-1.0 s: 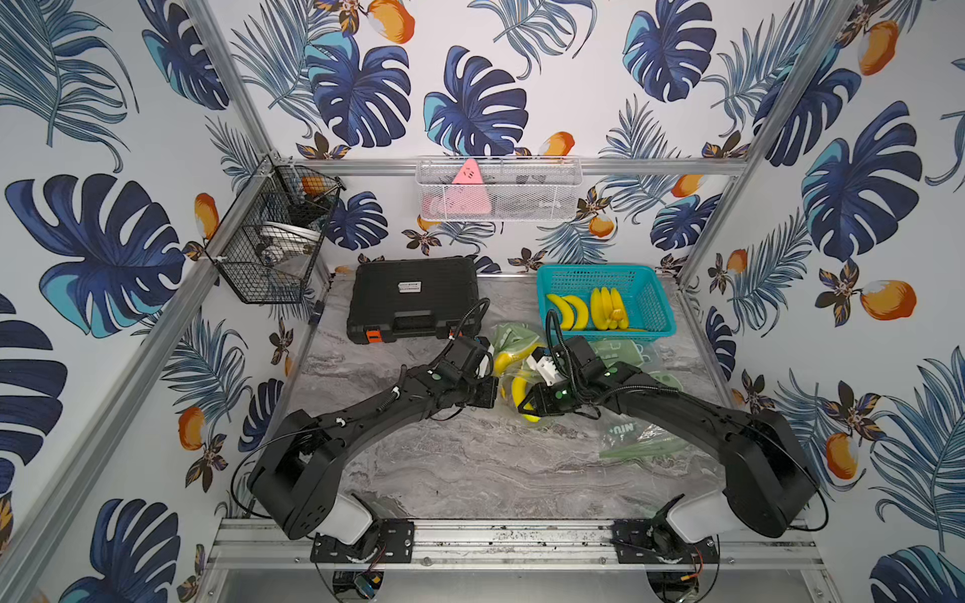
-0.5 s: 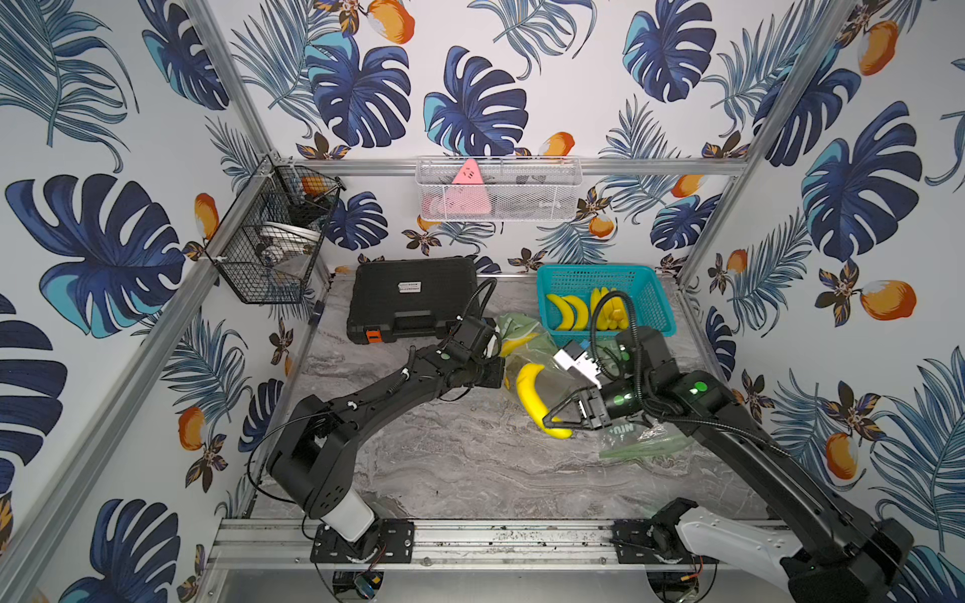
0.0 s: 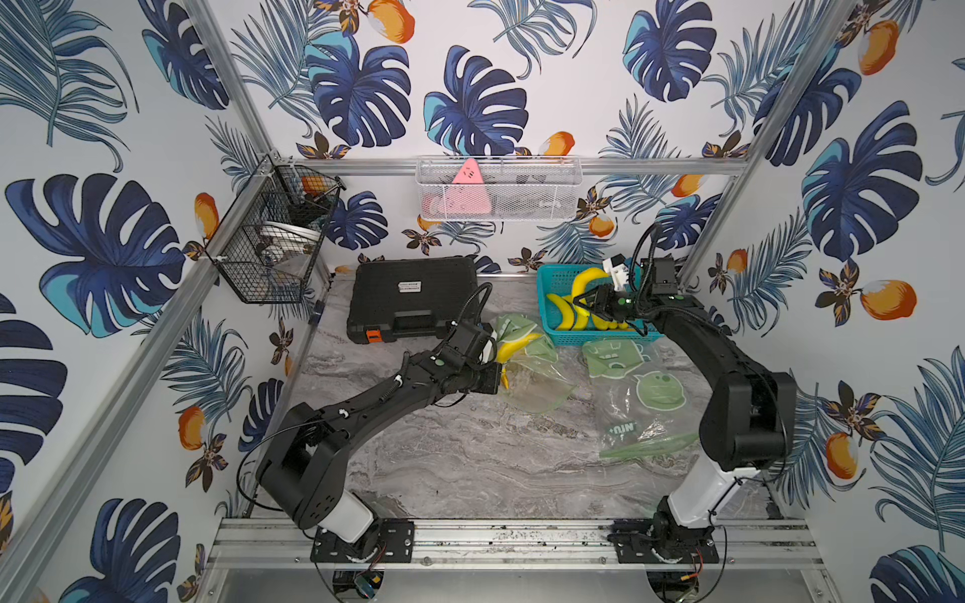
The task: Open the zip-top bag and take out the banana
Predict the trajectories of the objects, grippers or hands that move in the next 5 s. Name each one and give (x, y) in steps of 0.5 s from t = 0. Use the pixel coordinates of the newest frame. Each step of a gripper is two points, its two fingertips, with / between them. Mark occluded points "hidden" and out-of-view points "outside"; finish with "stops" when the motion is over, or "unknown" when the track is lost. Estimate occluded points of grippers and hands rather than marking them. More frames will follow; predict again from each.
single yellow banana: (585, 288) (564, 311) stops
yellow banana bunch: (516, 353) (516, 353) (515, 353) (513, 354) (515, 354) (522, 357) (525, 370) (532, 382) (541, 378) (536, 373) (556, 318)
robot's left gripper: (497, 379)/(498, 379) (498, 381)/(499, 381) (501, 381)/(501, 381) (501, 385)/(501, 385) (509, 391)/(510, 391) (509, 389)/(510, 389) (497, 393)/(498, 393) (509, 380)/(509, 380) (516, 401)/(516, 401) (520, 365)/(520, 365) (488, 364)/(489, 364)
robot's right gripper: (574, 301)/(580, 304) (567, 327)/(588, 331) (518, 407)/(537, 402) (503, 391)/(525, 390) (488, 378)/(511, 377) (494, 377)/(499, 376) (521, 385)/(524, 385) (539, 390)/(542, 391) (531, 366)/(533, 368) (535, 397)/(536, 397) (562, 316)/(563, 316)

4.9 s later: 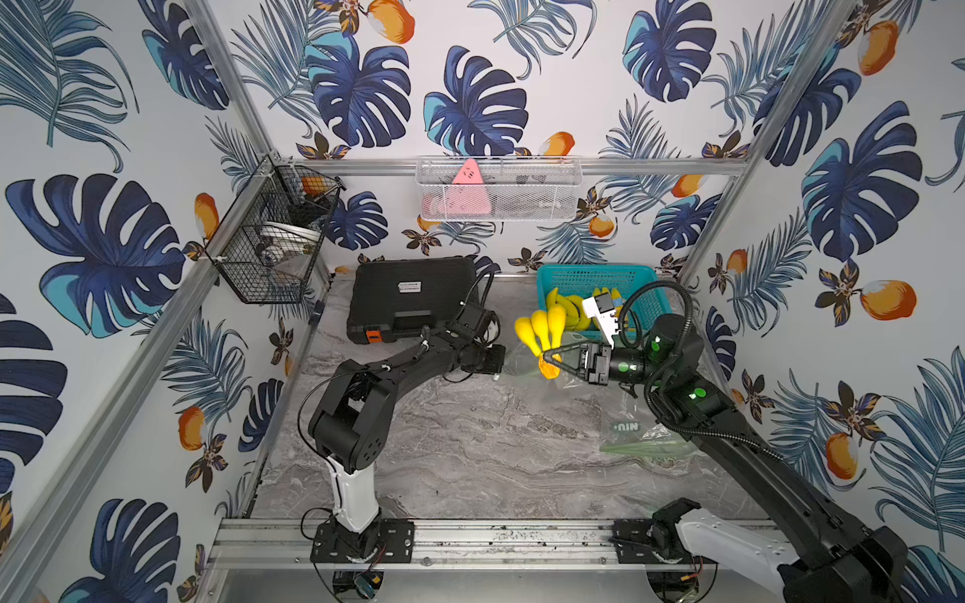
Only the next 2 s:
yellow banana bunch: (541, 336) (596, 267) (583, 294) stops
clear zip-top bag with green print: (540, 363) (531, 363) (521, 404) stops
robot's left gripper: (501, 365)/(501, 365) (467, 351)/(468, 351) (425, 350)/(463, 354) (379, 371)/(416, 376) (379, 364)/(415, 364)
robot's right gripper: (545, 353)/(545, 353) (582, 275)/(584, 276) (584, 300)/(610, 308) (627, 373)/(663, 383) (624, 355)/(658, 364)

